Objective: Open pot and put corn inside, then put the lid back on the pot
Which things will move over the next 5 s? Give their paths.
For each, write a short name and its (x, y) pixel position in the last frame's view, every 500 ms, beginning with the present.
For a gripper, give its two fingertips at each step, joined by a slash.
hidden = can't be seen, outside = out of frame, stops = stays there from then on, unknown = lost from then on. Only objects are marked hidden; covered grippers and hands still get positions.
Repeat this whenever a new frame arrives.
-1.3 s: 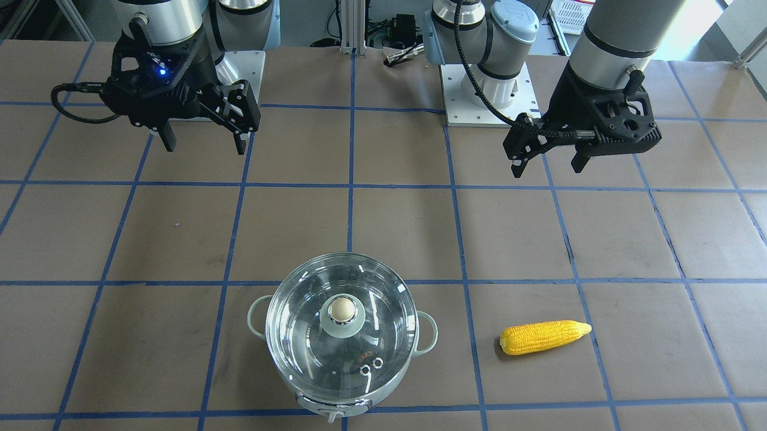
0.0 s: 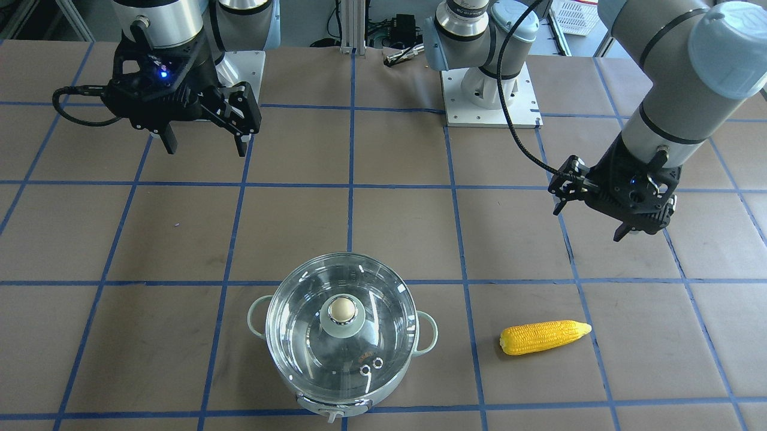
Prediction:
yellow corn cob: (544, 338) (544, 338) (544, 338) (544, 338) (544, 338) (547, 337) (551, 336) (556, 334) (572, 325) (578, 319) (578, 316)
robot's left gripper: (612, 234)/(557, 212) (608, 279)/(562, 243) (580, 318)/(549, 274) (567, 348)/(543, 303) (556, 359)/(537, 314) (551, 357)/(535, 313) (550, 355)/(535, 313) (554, 345)/(545, 322) (577, 338)/(566, 317) (585, 318)/(576, 302) (585, 317)/(575, 301)
robot's right gripper: (242, 154)/(176, 150) (241, 155)/(175, 152) (240, 172)/(172, 167) (250, 187)/(183, 185) (275, 249)/(207, 245) (355, 308)/(293, 301) (364, 308)/(306, 306) (364, 309)/(307, 308) (368, 315)/(316, 314) (368, 320)/(321, 320) (358, 321)/(328, 321)

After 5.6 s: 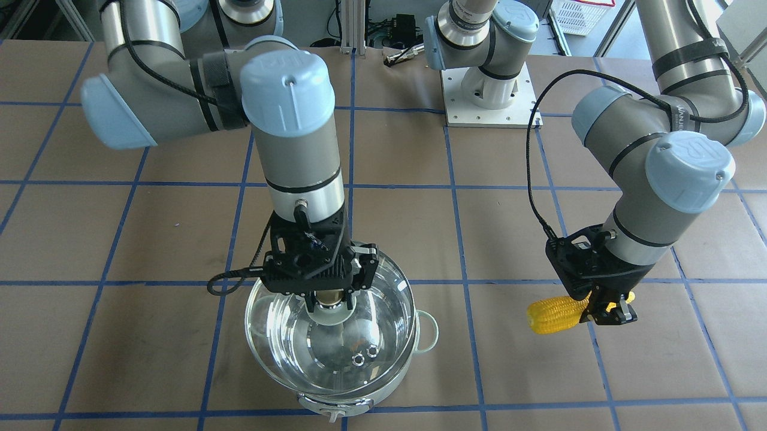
glass pot lid: (330, 321) (261, 251) (195, 185) (191, 176) (186, 168) (186, 166) (186, 166) (186, 167) (222, 206) (273, 261) (324, 314)
yellow corn cob: (579, 311) (510, 307) (442, 303) (394, 310) (346, 318) (341, 327) (343, 337) stops
robot's left gripper: (581, 319)/(571, 303) (508, 320)/(498, 304) (409, 308)/(403, 293) (351, 316)/(348, 301) (341, 329)/(338, 314) (347, 336)/(334, 302) (377, 312)/(357, 274) (498, 293)/(458, 257) (585, 257)/(525, 233) (586, 209)/(523, 198) (575, 188)/(516, 183)
robot's right gripper: (343, 301)/(309, 303) (240, 220)/(201, 221) (206, 156)/(168, 156) (206, 150)/(168, 150) (202, 151)/(164, 150) (200, 150)/(162, 150) (201, 150)/(162, 150) (200, 150)/(161, 150) (208, 196)/(169, 195) (308, 280)/(274, 277) (340, 309)/(309, 304)

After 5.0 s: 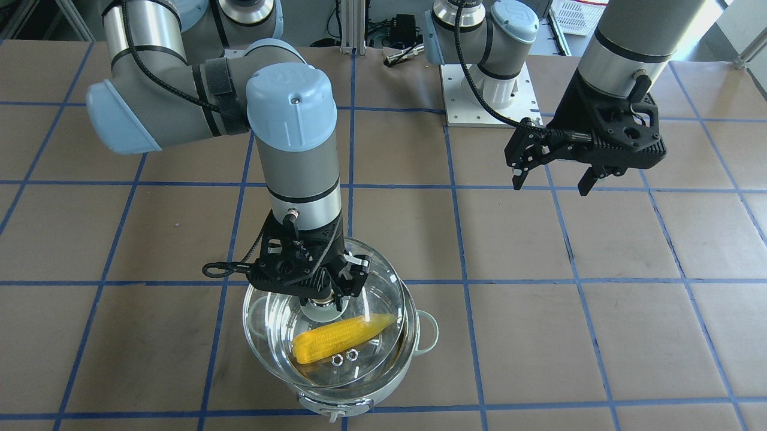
glass pot lid: (324, 314) (333, 319) (338, 322) stops
robot's left gripper: (576, 189)/(516, 184) (569, 177)/(511, 172) (567, 174)/(509, 169) stops
robot's right gripper: (339, 309)/(308, 303) (349, 313)/(320, 305) (351, 314)/(323, 307) (352, 318)/(323, 311) (353, 319)/(324, 312) stops

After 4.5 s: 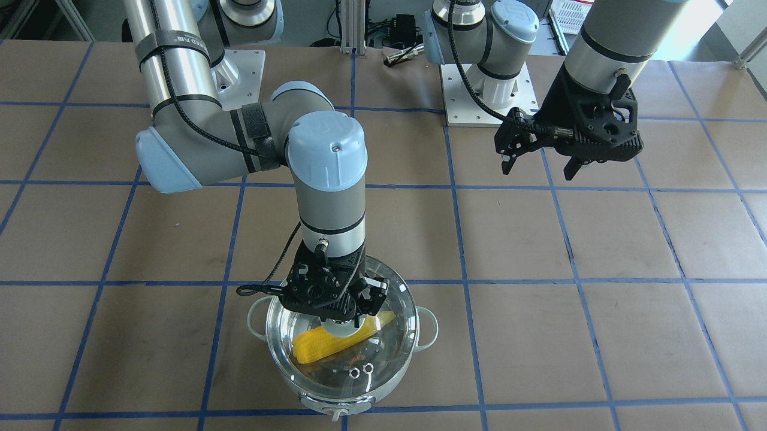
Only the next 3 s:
robot's right gripper: (354, 324)/(325, 318) (357, 323)/(327, 317) (371, 318)/(316, 307) (326, 250)/(264, 240) (257, 158)/(193, 145) (260, 132)/(195, 124) (259, 131)/(192, 125)

